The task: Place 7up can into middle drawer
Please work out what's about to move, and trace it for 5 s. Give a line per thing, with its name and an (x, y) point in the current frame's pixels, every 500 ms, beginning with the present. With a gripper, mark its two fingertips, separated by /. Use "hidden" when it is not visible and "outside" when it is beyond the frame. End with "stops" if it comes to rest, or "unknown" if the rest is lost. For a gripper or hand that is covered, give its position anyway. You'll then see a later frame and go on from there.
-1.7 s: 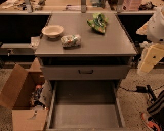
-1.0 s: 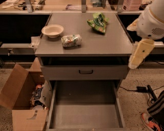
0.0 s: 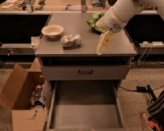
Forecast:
silver and green 7up can: (71, 41) (71, 41) (71, 41) (71, 41) (71, 41) (71, 41) (71, 41) (71, 39) (75, 34) (79, 39) (80, 45)
robot gripper: (99, 54)/(96, 24) (94, 52)/(91, 23) (88, 50)/(86, 24) (83, 49)/(82, 25) (78, 49)/(78, 26) (74, 48)/(74, 29) (70, 46)/(70, 33) (69, 44)/(69, 32) (73, 39)/(73, 26) (76, 45)/(77, 32) (77, 50)/(78, 38)

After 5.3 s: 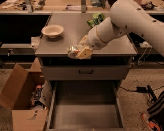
silver and green 7up can: (79, 52) (85, 64) (94, 81) (98, 95) (98, 97) (98, 102) (97, 106) (95, 107) (94, 108) stops
robot gripper: (78, 57)/(78, 45) (83, 69)/(84, 56) (92, 87)/(93, 75) (96, 99)/(97, 88) (96, 101)/(97, 91) (96, 106)/(97, 96) (95, 110)/(96, 101) (93, 111)/(95, 102) (92, 111)/(94, 103) (91, 111)/(93, 103) (91, 111)/(93, 103)

